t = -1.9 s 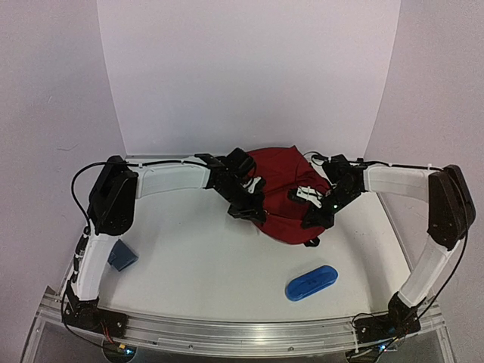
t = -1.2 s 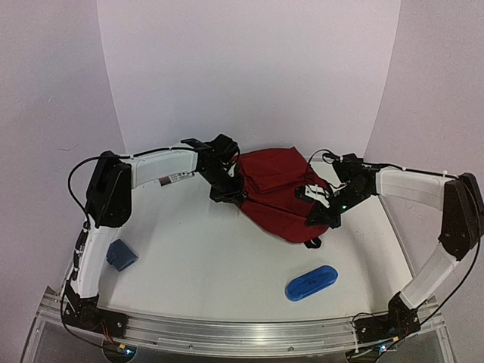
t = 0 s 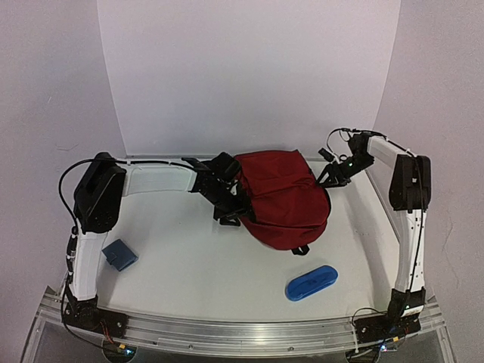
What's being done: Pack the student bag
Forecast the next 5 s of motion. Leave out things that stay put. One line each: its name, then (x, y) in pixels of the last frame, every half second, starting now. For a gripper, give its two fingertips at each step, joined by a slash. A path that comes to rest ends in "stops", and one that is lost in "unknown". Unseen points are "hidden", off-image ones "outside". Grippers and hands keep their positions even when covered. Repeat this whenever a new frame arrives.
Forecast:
red backpack: (280, 198) (264, 202) (263, 200) (264, 202) (266, 211) (269, 218) stops
robot's left gripper: (240, 224)/(254, 219) (224, 203)/(230, 201) (207, 211)/(226, 204) (221, 234)/(233, 229) (213, 193)/(224, 187) (198, 198)/(216, 190) (213, 211)/(230, 204) (217, 211)/(234, 205) (226, 229)/(243, 226) (248, 226)/(264, 228) (257, 224)/(260, 224)
robot's right gripper: (316, 185)/(323, 187) (303, 232)/(305, 233) (313, 169)/(317, 169) (303, 180)/(309, 182) (315, 232)/(317, 232) (313, 201)/(317, 195) (275, 218)/(278, 213) (268, 233)/(272, 228) (271, 227)/(271, 227) (270, 209)/(270, 209) (274, 206)/(274, 206)

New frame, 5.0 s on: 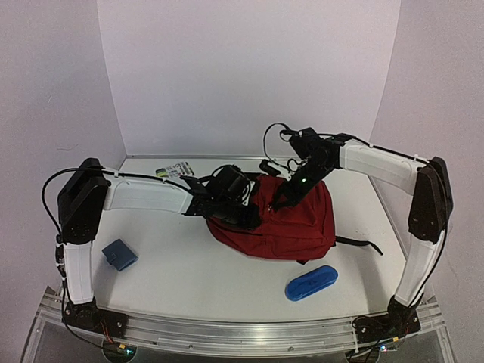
red backpack: (272, 217) (274, 214) (273, 215) (270, 218) (267, 222) (265, 222) stops
pack of coloured markers: (175, 174) (175, 174) (175, 174) (175, 174) (175, 174) (175, 174) (175, 174) (175, 174) (175, 174) (175, 174) (178, 190)
robot's left gripper: (257, 224)/(259, 225) (243, 231)/(252, 233) (261, 207)/(276, 212) (256, 217)/(257, 217) (250, 230)/(251, 230) (262, 233)/(263, 234) (232, 207)/(255, 209) (154, 167)/(183, 160) (158, 167)/(182, 163) (151, 175)/(171, 171) (156, 195)/(171, 192)
robot's right gripper: (275, 204)/(275, 204) (279, 192)/(279, 192) (275, 203)/(275, 203) (275, 193)/(275, 193) (278, 177)/(278, 177) (263, 174)/(263, 174) (256, 160)/(274, 157) (302, 139)/(315, 149) (308, 164)/(322, 169) (312, 165)/(327, 168) (310, 163)/(325, 166)

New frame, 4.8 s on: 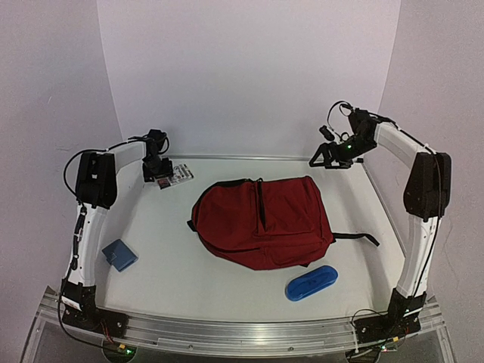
red backpack: (262, 222) (263, 222) (264, 225) (264, 224) (267, 222) (269, 220) (270, 220) (273, 222) (275, 222) (275, 223) (279, 223)
pack of coloured markers: (174, 176) (185, 211) (181, 219) (183, 219) (192, 217) (204, 214) (214, 216) (224, 221) (230, 224) stops
robot's left gripper: (154, 182)/(170, 179) (170, 223)/(187, 220) (161, 219)/(182, 210) (165, 215)/(181, 208) (181, 222)/(189, 216) (193, 211)/(197, 204) (205, 219)/(209, 207) (217, 223)/(226, 204) (217, 220)/(231, 206) (204, 234)/(216, 224) (223, 230)/(234, 211)
robot's right gripper: (311, 164)/(325, 167) (308, 163)/(322, 166) (275, 190)/(286, 187) (278, 201)/(291, 196) stops

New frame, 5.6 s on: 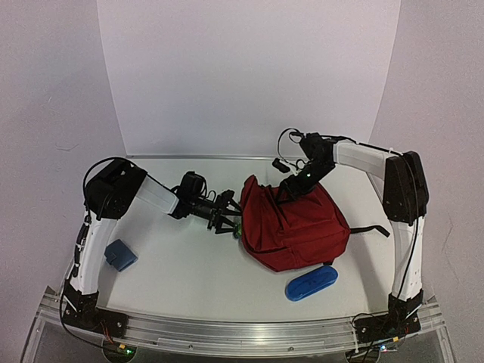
red backpack: (293, 225) (285, 228) (284, 228) (283, 228) (282, 229) (281, 229) stops
pack of coloured markers: (245, 225) (228, 231) (226, 232) (217, 238) (218, 237) (219, 235) (219, 235) (215, 238) (208, 237) (182, 213) (186, 185)
robot's left gripper: (239, 229)/(245, 215) (225, 238)/(234, 223) (223, 239)/(232, 222) (214, 247)/(223, 231) (210, 247)/(217, 231) (211, 241)/(215, 231) (212, 239)/(216, 233) (205, 248)/(209, 242) (202, 243)/(203, 242) (176, 220)/(177, 219) (172, 194)/(174, 192)

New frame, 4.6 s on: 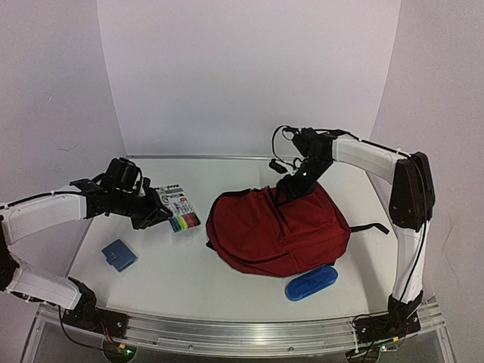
red backpack: (278, 231) (278, 231) (278, 230) (278, 230) (278, 229) (278, 228) (278, 223) (276, 219) (274, 216) (270, 219) (265, 219)
pack of coloured markers: (177, 208) (188, 179) (225, 180) (264, 198) (269, 213) (276, 202) (276, 195) (279, 194) (283, 195) (281, 200) (278, 201)
robot's left gripper: (169, 216)/(171, 214) (180, 188)/(182, 186) (214, 186)/(216, 184) (251, 203)/(252, 201) (255, 215)/(256, 213) (263, 203)/(264, 201) (262, 195)/(263, 193) (265, 192)/(266, 190) (277, 201)/(278, 199) (280, 199)/(281, 197) (257, 209)/(267, 196)
robot's right gripper: (275, 205)/(288, 200) (278, 207)/(284, 204) (283, 196)/(283, 196) (291, 193)/(291, 193) (292, 189)/(292, 189) (289, 191)/(289, 191) (283, 188)/(283, 188) (279, 186)/(279, 186) (272, 180)/(272, 180) (264, 178)/(264, 178) (266, 190)/(266, 190)

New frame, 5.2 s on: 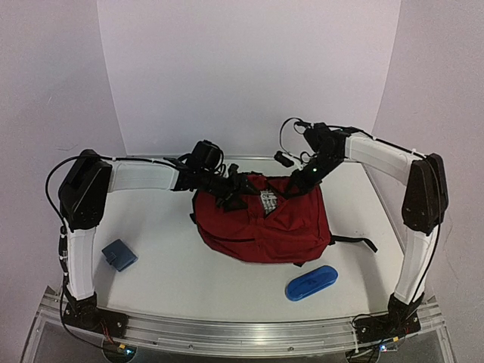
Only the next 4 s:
robot's left gripper: (248, 206)/(260, 194) (243, 200)/(253, 192) (246, 196)/(255, 187) (255, 195)/(256, 195) (242, 187)/(242, 187) (231, 195)/(234, 193) (223, 207)/(243, 201) (215, 221)/(239, 214) (218, 222)/(243, 212)
robot's right gripper: (286, 196)/(286, 196) (279, 179)/(279, 179) (274, 191)/(274, 191) (279, 195)/(279, 195) (273, 177)/(273, 177) (273, 184)/(273, 184) (285, 185)/(298, 177) (343, 258)/(332, 230) (333, 281)/(319, 256)

